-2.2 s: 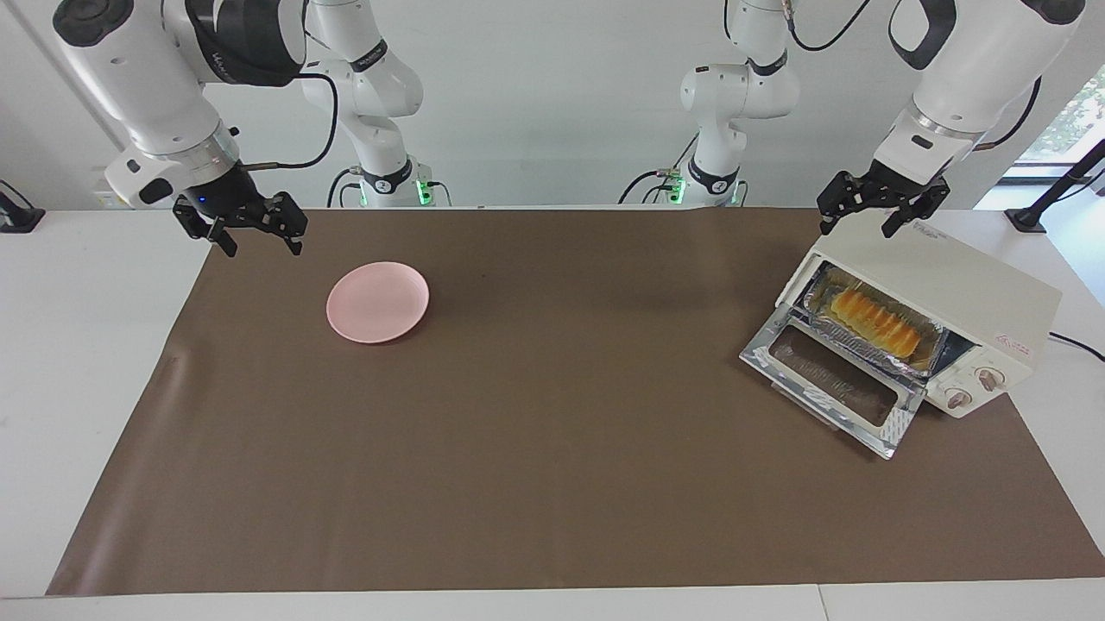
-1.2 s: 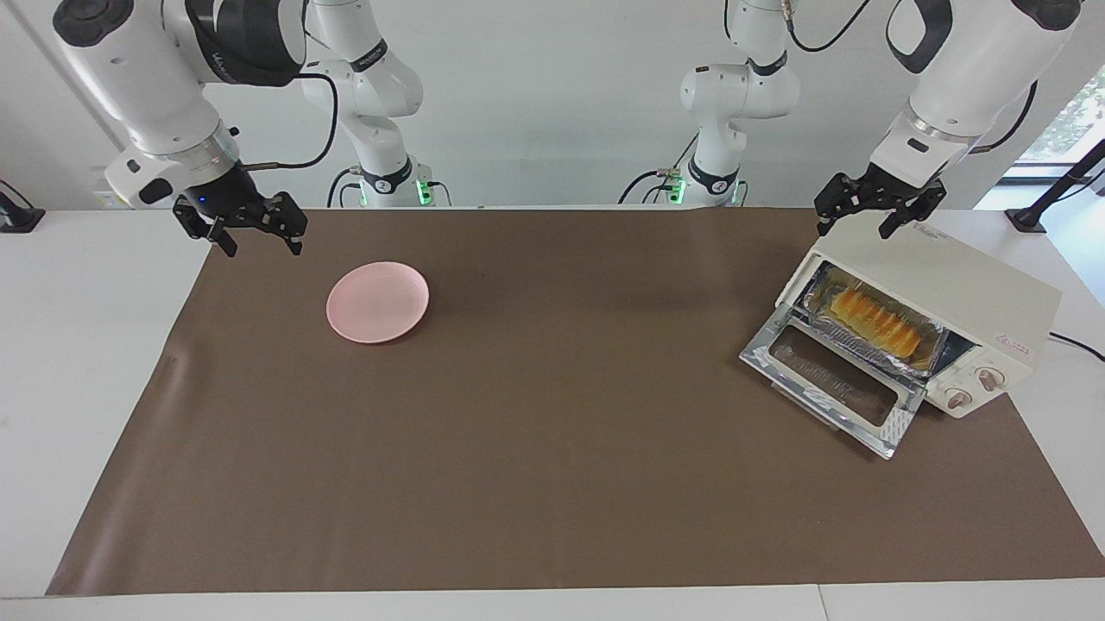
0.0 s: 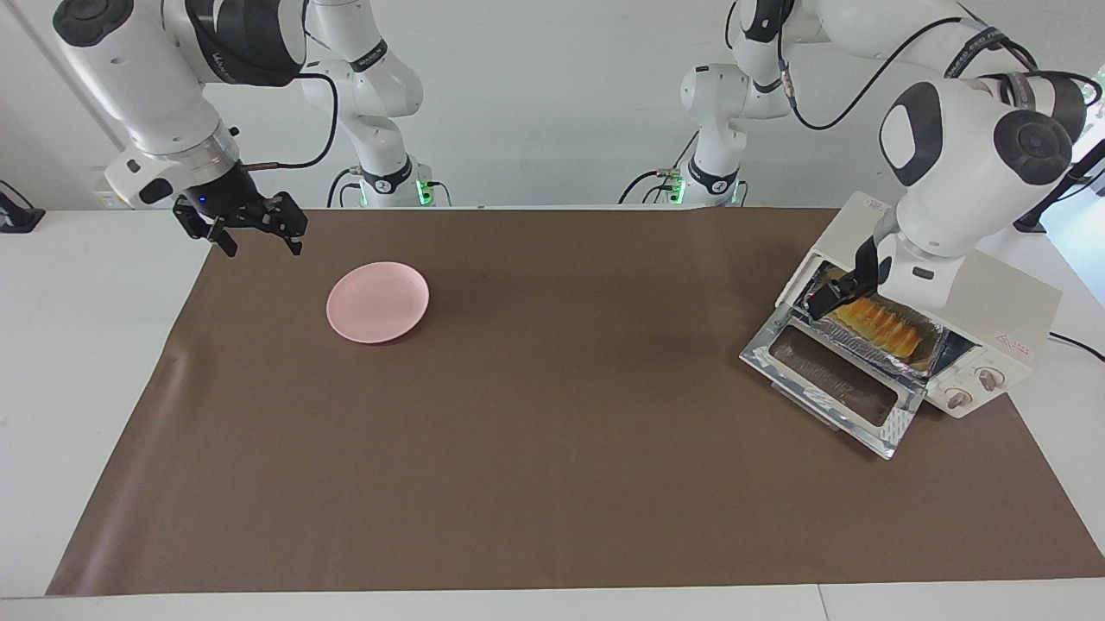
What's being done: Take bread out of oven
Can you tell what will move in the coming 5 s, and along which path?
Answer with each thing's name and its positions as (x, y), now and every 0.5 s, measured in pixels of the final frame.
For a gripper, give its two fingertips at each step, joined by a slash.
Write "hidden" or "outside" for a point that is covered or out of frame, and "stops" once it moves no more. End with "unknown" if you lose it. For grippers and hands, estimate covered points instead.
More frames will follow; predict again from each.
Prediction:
yellow ridged bread loaf: (875, 323) (875, 323) (875, 323) (875, 323) (875, 323) (875, 323) (874, 323) (870, 327) (845, 343) (749, 356) (655, 349)
aluminium foil tray: (872, 323) (872, 323) (872, 323) (872, 323) (872, 323) (872, 323) (871, 323) (868, 326) (841, 340) (745, 352) (655, 344)
robot's left gripper: (817, 315)/(864, 294) (838, 360)/(874, 324) (838, 373)/(862, 331) (834, 367)/(858, 326) (832, 366)/(855, 327) (828, 370)/(850, 331) (829, 370)/(849, 334) (837, 359)/(843, 349) (824, 364)/(825, 364) (702, 377)/(703, 377) (595, 345)/(596, 345)

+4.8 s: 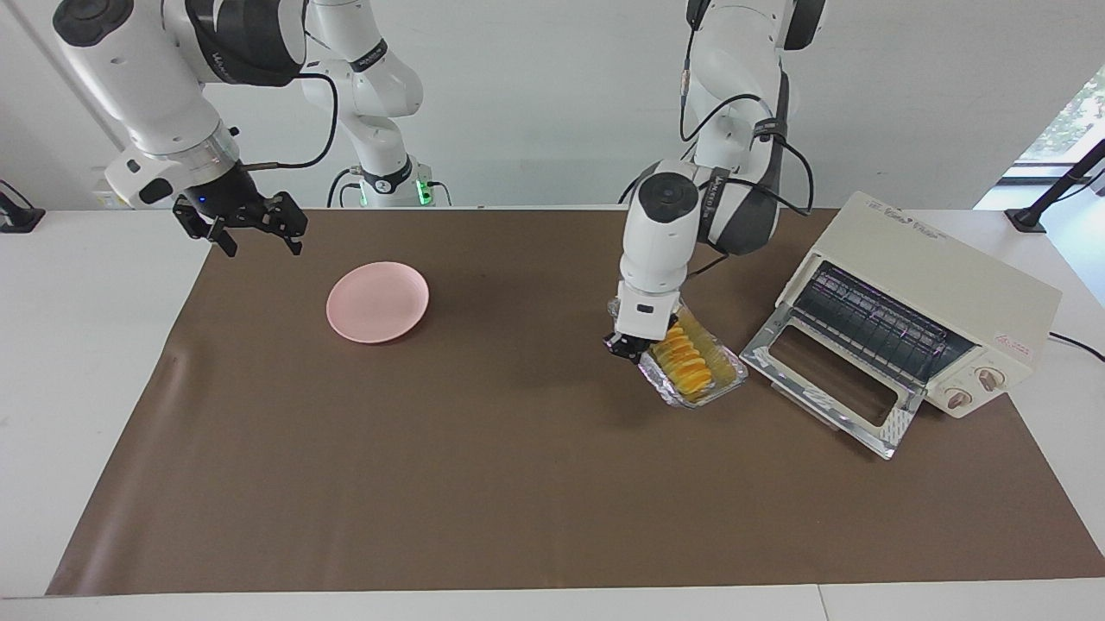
yellow ridged bread loaf: (680, 355) (626, 341) (585, 343) (574, 346) (566, 345) (561, 344) (553, 345) stops
aluminium foil tray: (679, 352) (628, 334) (586, 336) (574, 339) (565, 338) (559, 336) (550, 336) stops
robot's left gripper: (635, 361)/(635, 361) (577, 337)/(578, 337) (545, 332)/(546, 332) (535, 335)/(536, 335) (530, 338)/(531, 338) (523, 337)/(524, 337) (504, 336)/(522, 335) (497, 339)/(545, 332) (645, 332)/(702, 328) (790, 287)/(851, 290) (852, 252)/(908, 250)
robot's right gripper: (235, 251)/(295, 250) (235, 251)/(295, 250) (235, 251)/(295, 250) (235, 251)/(295, 250) (235, 251)/(295, 250) (236, 249)/(296, 248) (237, 244)/(298, 243) (253, 258)/(315, 254) (327, 293)/(386, 283) (438, 300)/(490, 293) (479, 323)/(526, 321)

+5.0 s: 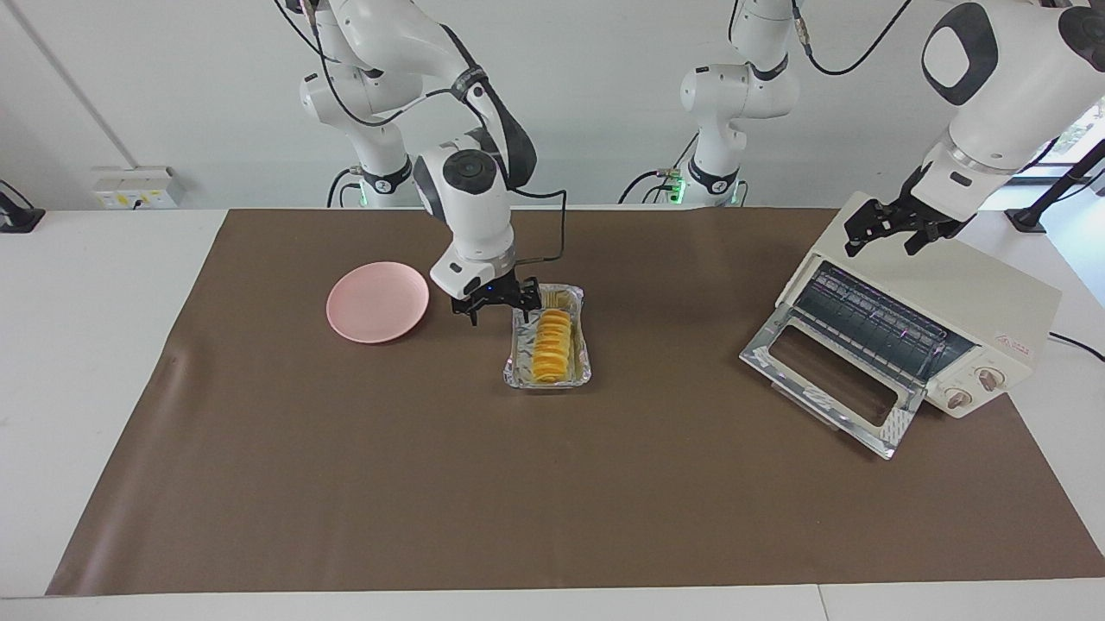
yellow ridged bread loaf: (551, 345) (551, 345) (551, 345) (543, 353) (489, 371) (366, 401) (355, 412) stops
aluminium foil tray: (547, 336) (547, 336) (547, 336) (540, 344) (482, 362) (353, 393) (342, 405) stops
robot's left gripper: (854, 252)/(909, 250) (832, 248)/(889, 249) (826, 240)/(883, 242) (818, 227)/(875, 230) stops
robot's right gripper: (476, 322)/(523, 320) (484, 328)/(529, 327) (495, 337)/(520, 336) (506, 341)/(507, 341) (444, 359)/(445, 359) (314, 389)/(315, 389) (315, 399)/(316, 399) (315, 397)/(335, 396) (318, 389)/(366, 385) (325, 389)/(372, 386) (336, 390)/(379, 386)

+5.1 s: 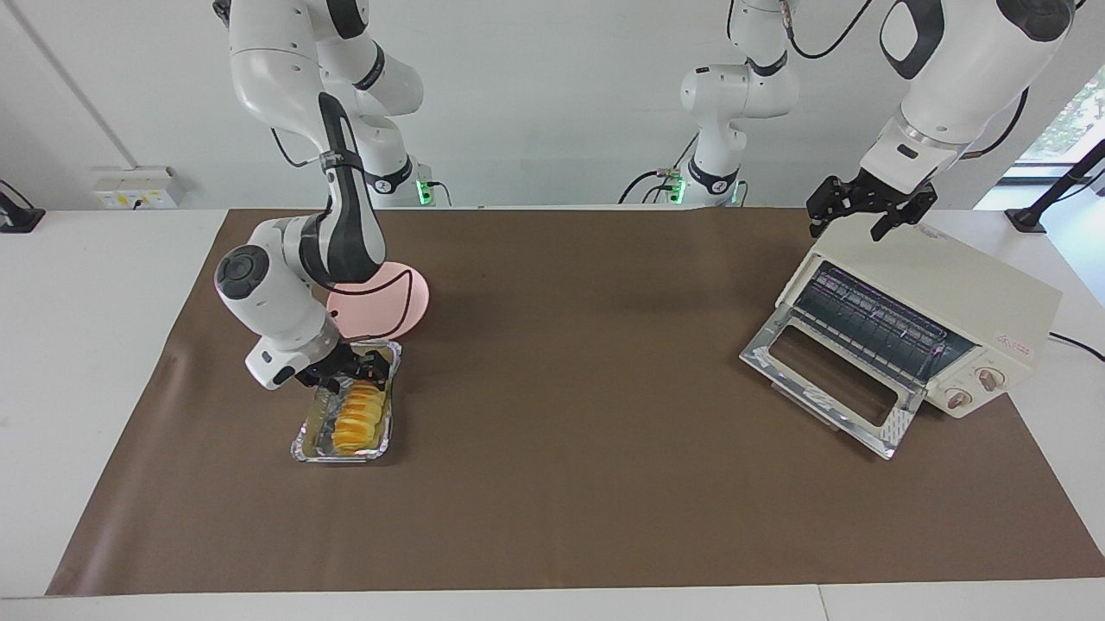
yellow ridged bread loaf: (361, 409) (362, 409) (358, 406) (349, 340) (353, 307) (367, 297) (378, 304) stops
robot's right gripper: (337, 390)/(380, 386) (353, 392)/(371, 391) (357, 388)/(363, 388) (342, 327)/(347, 327) (367, 264)/(371, 264) (375, 261)/(379, 260) (379, 286)/(382, 286) (363, 290)/(390, 288) (288, 272)/(344, 271) (252, 247)/(313, 246) (249, 253)/(310, 254)

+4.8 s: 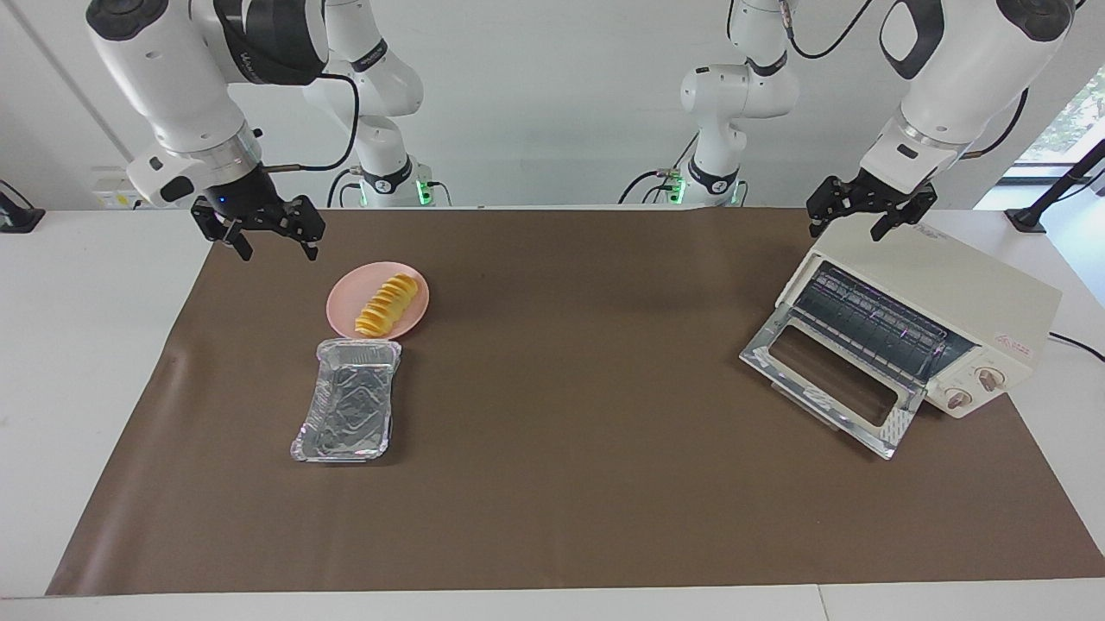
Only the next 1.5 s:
robot's right gripper: (250, 255)/(311, 255) (241, 247)/(303, 248) (234, 238)/(295, 240) unknown

